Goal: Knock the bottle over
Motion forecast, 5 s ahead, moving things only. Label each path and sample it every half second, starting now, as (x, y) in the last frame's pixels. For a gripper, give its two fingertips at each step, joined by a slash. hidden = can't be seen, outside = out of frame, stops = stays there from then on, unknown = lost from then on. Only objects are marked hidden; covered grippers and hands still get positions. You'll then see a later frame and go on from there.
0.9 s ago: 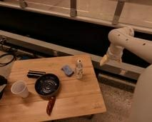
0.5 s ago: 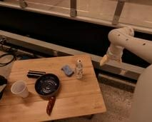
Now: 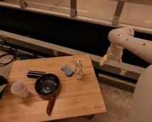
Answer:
small clear bottle with white cap: (79, 70) (79, 70) (79, 70) (79, 70) (79, 70) (79, 70) (79, 70) (79, 70) (75, 69) (65, 68) (64, 72)
robot's right gripper: (101, 65)/(118, 65) (101, 65)/(118, 65) (102, 65)/(118, 65) (103, 65)/(113, 64) (102, 64)/(105, 63) (96, 64)/(98, 64) (91, 65)/(93, 65) (85, 65)/(87, 65) (79, 65)/(81, 64) (77, 65)/(78, 65) (72, 66)/(74, 66)

